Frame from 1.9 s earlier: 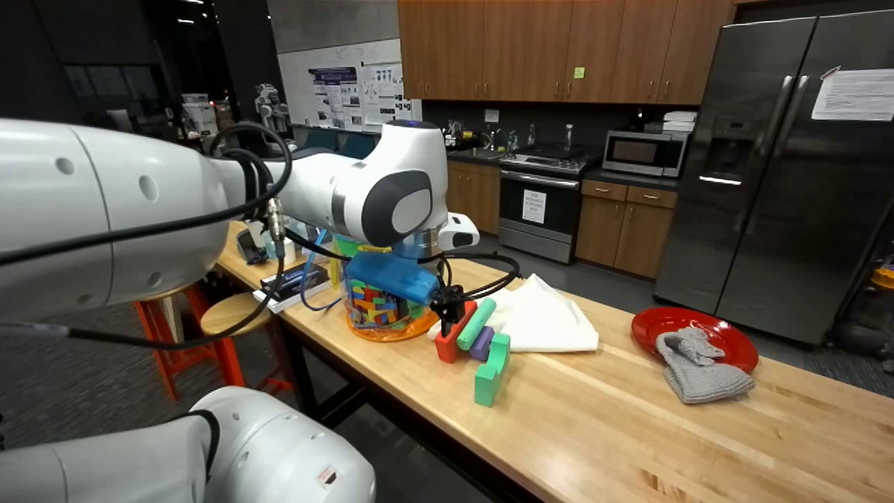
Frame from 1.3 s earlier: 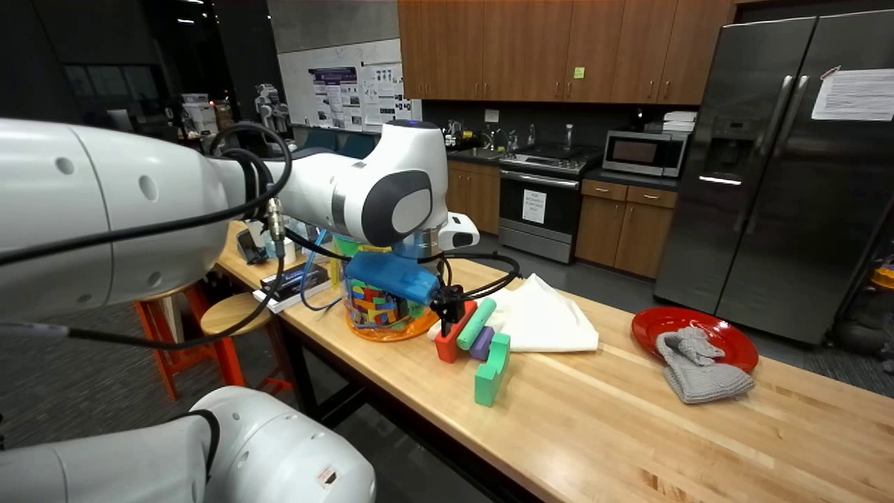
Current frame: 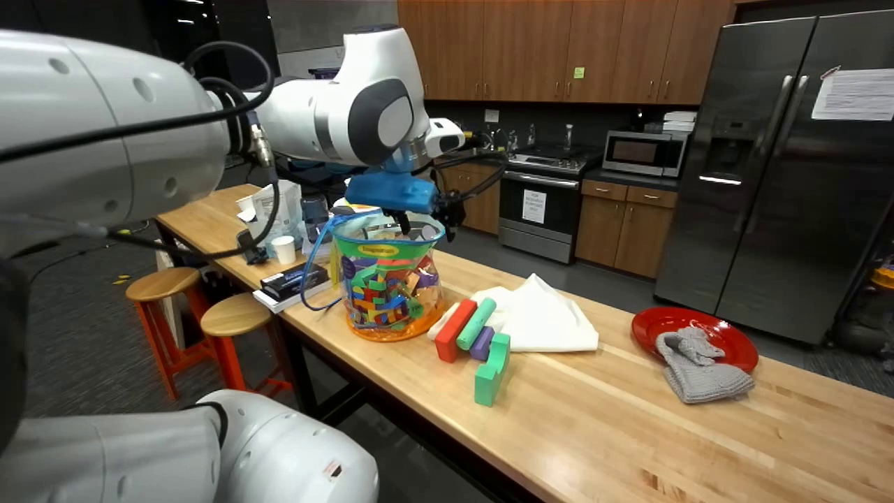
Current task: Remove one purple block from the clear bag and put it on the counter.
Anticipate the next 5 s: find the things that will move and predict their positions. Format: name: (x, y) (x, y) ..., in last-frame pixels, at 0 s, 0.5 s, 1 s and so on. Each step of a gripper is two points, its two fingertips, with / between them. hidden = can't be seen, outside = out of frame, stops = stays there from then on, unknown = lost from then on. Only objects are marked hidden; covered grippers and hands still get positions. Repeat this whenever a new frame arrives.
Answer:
gripper: (452, 241)/(411, 235) (433, 202)/(394, 202) (422, 186)/(386, 188) (402, 191)/(368, 194) (384, 219)/(352, 222) (390, 233)/(358, 236) (390, 246)/(358, 249) (386, 260)/(353, 263) (385, 265)/(353, 268) (383, 265)/(361, 268) (378, 266)/(370, 268)

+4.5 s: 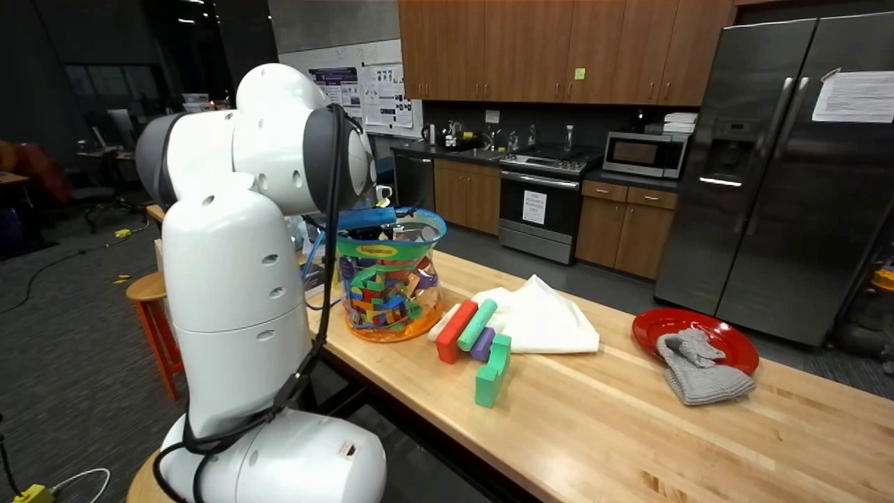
purple notched block: (365, 265) (369, 263) (375, 259) (384, 241) (395, 224) (407, 198) (427, 180) (450, 171) (468, 182) (476, 207) (475, 241)
gripper: (383, 265)/(361, 268) (378, 267)/(371, 268) (382, 264)/(379, 265) (389, 252)/(387, 253) (400, 231)/(399, 231) (411, 201)/(409, 201) (428, 181)/(427, 182) (453, 174)/(451, 174) (469, 187)/(468, 187) (475, 214)/(473, 214) (472, 249)/(470, 249)

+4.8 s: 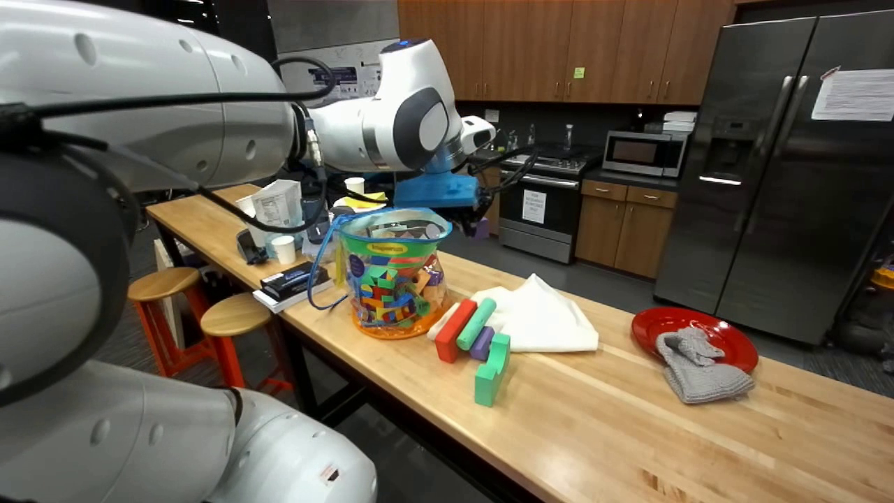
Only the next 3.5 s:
purple notched block: (476, 228) (474, 260) (478, 283) (482, 301) (484, 306) (483, 310) (477, 340) (469, 374)
gripper: (474, 235)/(472, 235) (472, 268)/(470, 268) (476, 294)/(474, 294) (483, 304)/(481, 304) (485, 308)/(483, 308) (484, 304)/(482, 304) stops

